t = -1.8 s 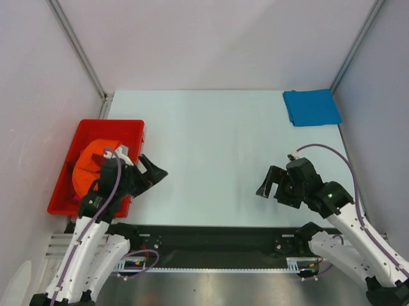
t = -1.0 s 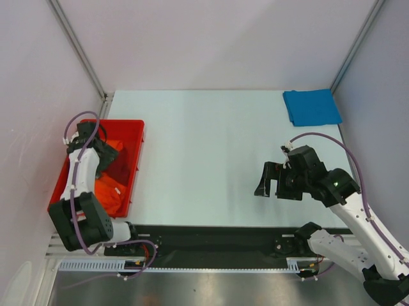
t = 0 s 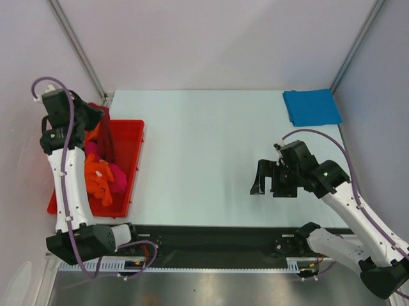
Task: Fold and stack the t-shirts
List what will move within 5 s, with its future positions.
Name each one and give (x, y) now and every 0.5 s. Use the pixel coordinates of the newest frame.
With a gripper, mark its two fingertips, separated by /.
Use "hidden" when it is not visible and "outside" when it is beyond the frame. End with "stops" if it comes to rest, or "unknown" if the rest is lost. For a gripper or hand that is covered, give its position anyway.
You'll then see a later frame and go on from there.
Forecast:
dark red t-shirt: (104, 137) (111, 109) (193, 129) (226, 166) (211, 186) (221, 185) (262, 171) (287, 174) (268, 181) (250, 184) (238, 187)
robot's left gripper: (103, 112)/(103, 112) (99, 49)/(99, 49) (232, 85)/(232, 85) (209, 124)/(209, 124) (159, 188)/(167, 184) (169, 195)/(176, 191) (176, 188)/(184, 185) (192, 166)/(205, 167) (179, 169)/(192, 172) (199, 185)/(214, 188) (182, 181)/(196, 181)
robot's right gripper: (251, 192)/(272, 195) (252, 188)/(273, 190) (256, 190)/(278, 192) (259, 193)/(280, 197) (246, 192)/(268, 196) (242, 175)/(253, 181) (257, 145)/(257, 145) (281, 150)/(281, 150) (237, 162)/(251, 167) (250, 190)/(265, 195) (237, 188)/(247, 189)

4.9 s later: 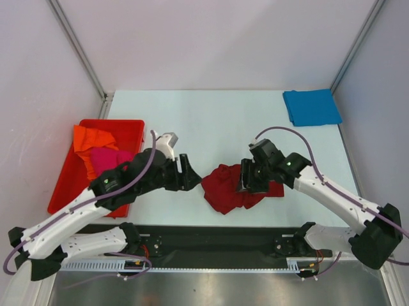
dark red t-shirt: (238, 187) (239, 185) (247, 181) (297, 166) (256, 175) (200, 141) (239, 166) (249, 178) stops
robot's left gripper: (186, 177)/(201, 178) (175, 188)/(189, 187) (174, 177)/(194, 179) (216, 134)/(234, 152) (192, 128)/(209, 149) (138, 135)/(159, 150) (155, 136)/(177, 151) (176, 147)/(197, 156) (173, 162)/(191, 162) (185, 175)/(202, 172) (176, 185)/(189, 180)
robot's right gripper: (237, 190)/(248, 191) (234, 186)/(238, 187) (250, 138)/(250, 138) (310, 124)/(310, 124) (264, 95)/(264, 95) (225, 73)/(225, 73) (293, 76)/(293, 76) (281, 100)/(295, 106) (230, 192)/(244, 189) (262, 195)/(278, 203) (255, 193)/(270, 198)

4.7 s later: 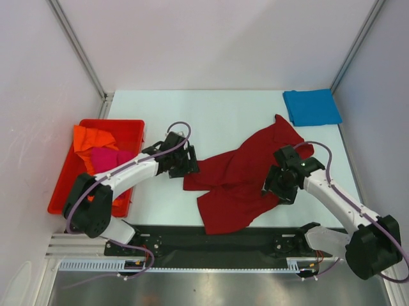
dark red t-shirt: (248, 177) (248, 177) (248, 177) (245, 177) (230, 173) (226, 161) (225, 155) (225, 155) (225, 154) (225, 153) (227, 143)
robot's left gripper: (184, 175)/(199, 171) (175, 190)/(187, 186) (180, 189)/(187, 187) (178, 184)/(178, 184) (161, 178)/(161, 178) (161, 181)/(161, 181) (161, 181)/(161, 181) (161, 182)/(161, 182) (161, 184)/(161, 184) (161, 184)/(161, 184) (153, 158)/(153, 158)
robot's right gripper: (262, 195)/(278, 202) (242, 199)/(257, 201) (247, 201)/(260, 203) (260, 200)/(271, 204) (249, 173)/(259, 175) (240, 151)/(257, 152) (242, 208)/(250, 211) (237, 205)/(245, 210) (237, 208)/(242, 211) (239, 208)/(239, 208) (292, 129)/(292, 129)

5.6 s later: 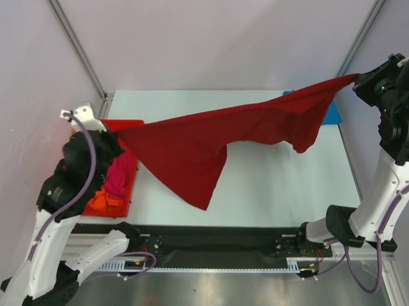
dark red t-shirt: (230, 135) (246, 134) (243, 187) (235, 194) (235, 181) (231, 156) (229, 118) (230, 142) (216, 159) (231, 167) (228, 160)
robot's left gripper: (114, 132)/(114, 132) (28, 100)/(28, 100) (68, 101)/(68, 101) (156, 115)/(156, 115) (165, 111)/(165, 111) (163, 96)/(163, 96) (117, 71)/(117, 71) (52, 101)/(52, 101) (106, 79)/(106, 79) (161, 104)/(161, 104) (164, 91)/(164, 91)
robot's right gripper: (361, 77)/(361, 77) outside outside (325, 102)/(325, 102) (304, 107)/(304, 107) (307, 88)/(307, 88) (358, 56)/(358, 56) outside (362, 66)/(362, 66) (309, 96)/(309, 96) (297, 93)/(297, 93)

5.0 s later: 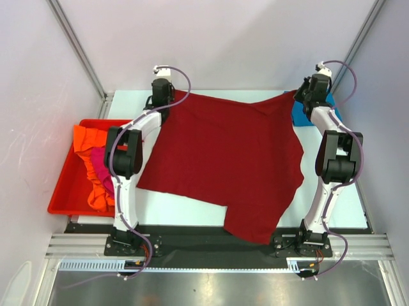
dark red t-shirt: (228, 159) (226, 163) (226, 164) (226, 168) (226, 173) stops
robot's left gripper: (163, 91)/(163, 91) (161, 101)/(161, 101) (163, 107)/(163, 107) (159, 115)/(159, 115) (156, 124)/(156, 124) (155, 127)/(155, 127) (156, 130)/(156, 130) (156, 135)/(156, 135) (150, 138)/(156, 139) (155, 119)/(161, 119) (168, 126)/(172, 126)
robot's right gripper: (297, 93)/(297, 93) (293, 101)/(293, 101) (304, 107)/(304, 107) (297, 121)/(297, 121) (292, 149)/(292, 149) (289, 158)/(289, 158) (289, 164)/(289, 164) (295, 156)/(295, 156) (289, 168)/(293, 170) (291, 133)/(299, 139) (287, 131)/(292, 136)

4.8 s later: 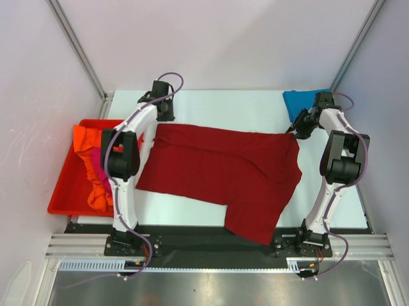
robot's left gripper: (167, 120)/(171, 120) (165, 129)/(168, 129) (166, 132)/(169, 131) (159, 135)/(164, 135) (162, 141)/(166, 140) stops
robot's right gripper: (287, 132)/(293, 137) (288, 134)/(290, 136) (296, 134)/(300, 138) (269, 135)/(272, 136) (251, 164)/(251, 164) (256, 162)/(258, 162) (256, 163)/(260, 163) (258, 160)/(258, 160) (250, 167)/(250, 167) (245, 169)/(251, 170) (277, 144)/(285, 149)

